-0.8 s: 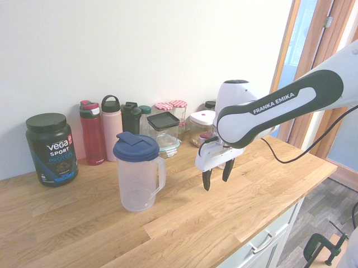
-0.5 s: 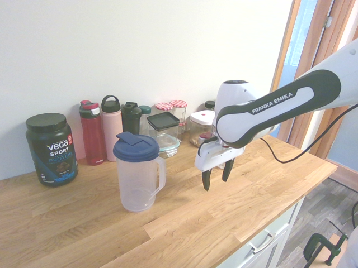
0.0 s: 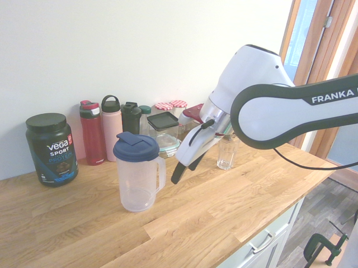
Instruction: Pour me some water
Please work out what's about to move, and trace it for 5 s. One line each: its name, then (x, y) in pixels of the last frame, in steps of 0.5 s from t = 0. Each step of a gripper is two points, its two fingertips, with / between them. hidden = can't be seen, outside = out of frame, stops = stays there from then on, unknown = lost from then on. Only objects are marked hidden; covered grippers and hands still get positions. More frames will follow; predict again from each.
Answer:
clear pitcher with blue lid: (138, 173) (138, 173) (138, 173) (138, 173) (138, 174) (146, 163) (212, 158) (253, 149) (269, 143) (266, 135) (267, 128)
robot gripper: (173, 183)/(191, 170) (163, 181)/(180, 169) (153, 179)/(168, 169) (150, 178)/(162, 170) (153, 176)/(157, 172) (162, 164)/(167, 160) (230, 157)/(233, 154) (272, 149)/(274, 146) (287, 140)/(288, 138) (281, 128)/(282, 126) (280, 119)/(280, 117)

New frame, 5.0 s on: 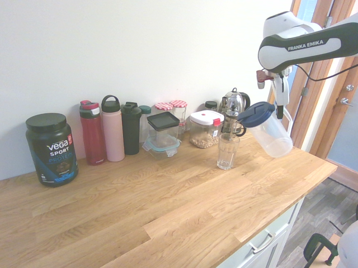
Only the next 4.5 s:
clear pitcher with blue lid: (267, 128) (262, 128) (263, 123) (258, 125) (260, 128) (272, 136) (246, 138) (197, 154) (160, 168) (144, 175)
robot gripper: (280, 119)/(280, 117) (271, 118)/(271, 116) (273, 114)/(273, 112) (271, 118)/(273, 117) (275, 125)/(277, 123) (288, 136)/(291, 134) (263, 141)/(267, 138) (210, 160)/(215, 158) (171, 176)/(177, 173) (153, 183)/(159, 181)

